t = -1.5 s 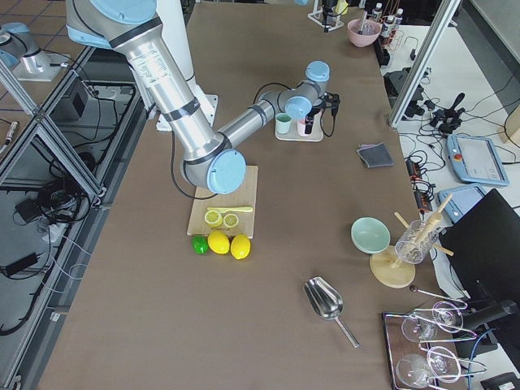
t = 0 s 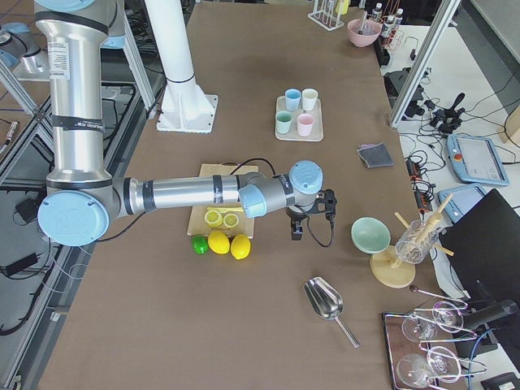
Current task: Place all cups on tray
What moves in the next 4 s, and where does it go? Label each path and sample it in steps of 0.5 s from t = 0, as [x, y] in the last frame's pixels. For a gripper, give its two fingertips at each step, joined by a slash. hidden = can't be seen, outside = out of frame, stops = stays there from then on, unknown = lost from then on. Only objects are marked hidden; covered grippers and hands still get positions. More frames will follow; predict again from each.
robot's right gripper: [293, 210]/[294, 235] [289, 227]/[293, 253] [281, 245]/[284, 272] [270, 254]/[270, 282] [263, 259]/[262, 287] [260, 261]/[259, 289] [261, 253]/[259, 280] stops

